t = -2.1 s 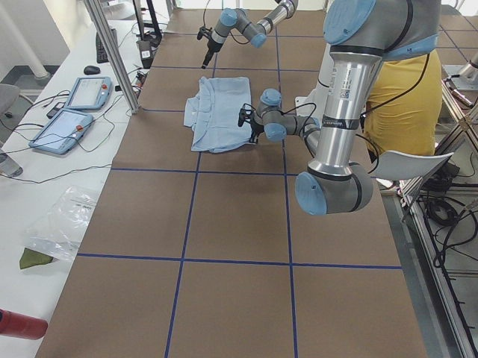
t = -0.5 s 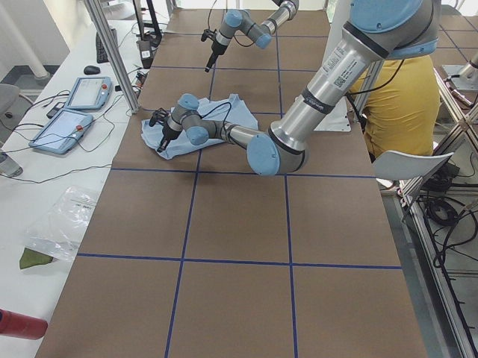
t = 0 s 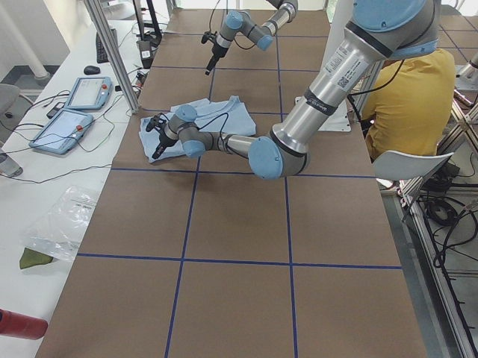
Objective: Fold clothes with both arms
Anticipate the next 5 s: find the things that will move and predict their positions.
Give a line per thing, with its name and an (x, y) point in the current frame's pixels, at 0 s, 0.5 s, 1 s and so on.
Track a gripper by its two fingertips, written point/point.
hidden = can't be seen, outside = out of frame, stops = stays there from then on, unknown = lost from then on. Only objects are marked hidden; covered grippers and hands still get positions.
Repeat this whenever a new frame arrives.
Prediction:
light blue shirt: (197, 128) (197, 128) (196, 128) (196, 128) (196, 128) (197, 127) (198, 125) (201, 123) (205, 119) (208, 116) (208, 116)
robot's left gripper: (154, 156)/(157, 152) (158, 162)/(167, 149) (159, 164)/(168, 151) (160, 166)/(169, 153) (160, 166)/(169, 154) (160, 166)/(169, 153) (160, 165)/(170, 152) (162, 164)/(171, 151) stops
robot's right gripper: (207, 75)/(212, 68) (199, 88)/(209, 82) (199, 97)/(210, 92) (202, 101)/(211, 97) (204, 103)/(212, 99) (205, 104)/(212, 101) (208, 102)/(208, 102) (214, 95)/(215, 95) (223, 89)/(224, 89) (217, 90)/(223, 84) (211, 103)/(219, 93)

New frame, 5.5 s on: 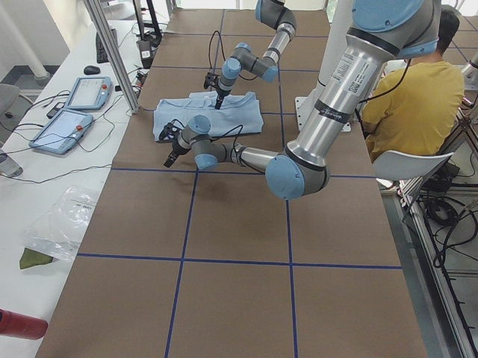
robot's right gripper: (217, 109)/(221, 95) (222, 108)/(224, 94) (225, 110)/(225, 95) (226, 108)/(226, 93) (224, 104)/(224, 89) (223, 94)/(221, 79) (225, 73)/(223, 59) (221, 73)/(220, 60) (207, 96)/(209, 83) (211, 103)/(211, 88) (214, 101)/(213, 86)

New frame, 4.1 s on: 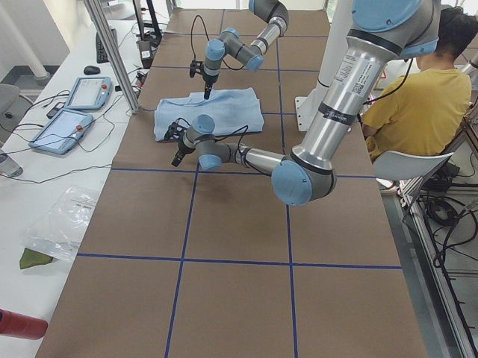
robot's left gripper: (174, 164)/(182, 150) (175, 166)/(184, 152) (175, 166)/(184, 151) (175, 164)/(184, 150) (175, 162)/(184, 148) (181, 152)/(189, 137) (213, 125)/(217, 109) (246, 117)/(247, 102) (257, 123)/(256, 108) (256, 120)/(254, 111) (256, 119)/(255, 110)
robot's right gripper: (207, 100)/(209, 87) (212, 102)/(212, 88) (215, 100)/(213, 86) (213, 94)/(212, 79) (210, 73)/(208, 60) (212, 63)/(212, 51) (223, 53)/(222, 45) (229, 50)/(229, 45) stops

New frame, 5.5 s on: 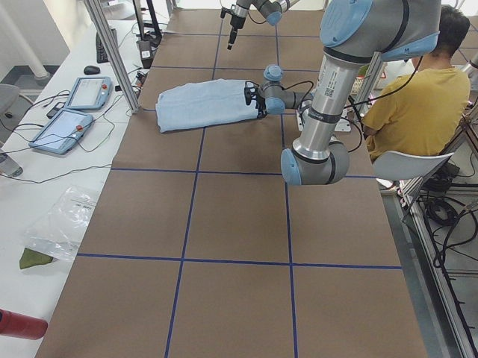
robot's left gripper: (258, 118)/(257, 109) (259, 117)/(258, 109) (260, 117)/(258, 109) (260, 117)/(259, 111) (260, 117)/(259, 111) (260, 117)/(259, 112) (260, 115)/(260, 115) (259, 112)/(259, 112) (256, 111)/(256, 111) (257, 107)/(257, 107) (257, 107)/(257, 106)
robot's right gripper: (229, 51)/(230, 45) (229, 51)/(230, 45) (229, 51)/(230, 45) (229, 51)/(230, 46) (229, 51)/(230, 46) (229, 51)/(230, 46) (229, 51)/(231, 46) (232, 57)/(238, 54) (240, 72)/(249, 69) (248, 84)/(257, 81) (250, 88)/(258, 85)

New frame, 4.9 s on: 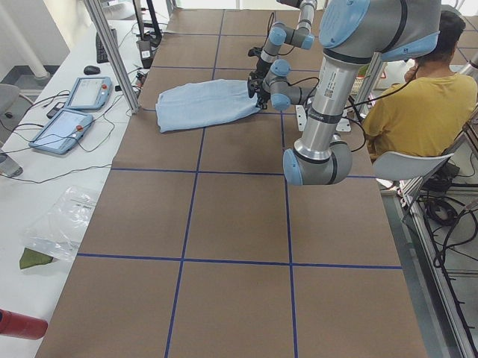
light blue shirt: (208, 104) (208, 104) (208, 104) (208, 104) (208, 104) (212, 104) (224, 102) (235, 101) (236, 101) (235, 102) (231, 104)
robot's left gripper: (257, 107)/(257, 107) (257, 106)/(257, 106) (257, 106)/(257, 106) (257, 107)/(257, 107) (257, 107)/(257, 107) (261, 99)/(261, 99) (273, 86)/(273, 85) (275, 81)/(275, 81) (270, 85)/(270, 85) (262, 87)/(262, 87) (240, 93)/(240, 92)
robot's right gripper: (250, 88)/(258, 85) (251, 91)/(258, 88) (249, 93)/(257, 90) (250, 92)/(253, 91) (250, 90)/(250, 90) (255, 81)/(255, 81) (269, 66)/(269, 66) (270, 58)/(270, 58) (266, 60)/(266, 60) (254, 65)/(254, 65) (238, 71)/(238, 71)

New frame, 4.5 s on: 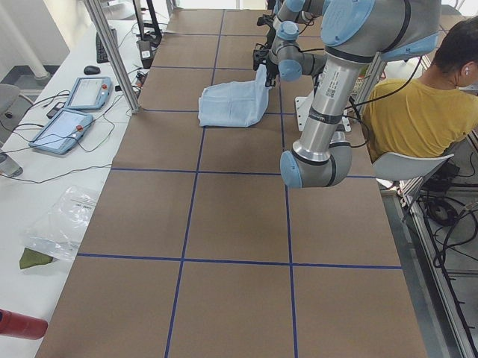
light blue shirt: (235, 102) (231, 104) (226, 105) (224, 105) (223, 104) stops
robot's left gripper: (262, 88)/(262, 87) (239, 93)/(239, 93) (214, 99)/(214, 99) (202, 108)/(202, 107) (198, 112)/(198, 112) (195, 118)/(199, 108) (197, 121)/(207, 110) (200, 129)/(214, 119) (196, 162)/(211, 149) (193, 194)/(205, 176) (210, 237)/(220, 214)
robot's right gripper: (253, 66)/(253, 66) (237, 71)/(238, 71) (221, 78)/(222, 78) (208, 86)/(208, 85) (204, 87)/(205, 87) (197, 83)/(205, 78) (196, 59)/(203, 50) (208, 18)/(209, 10) outside (250, 1)/outside (251, 2)/outside

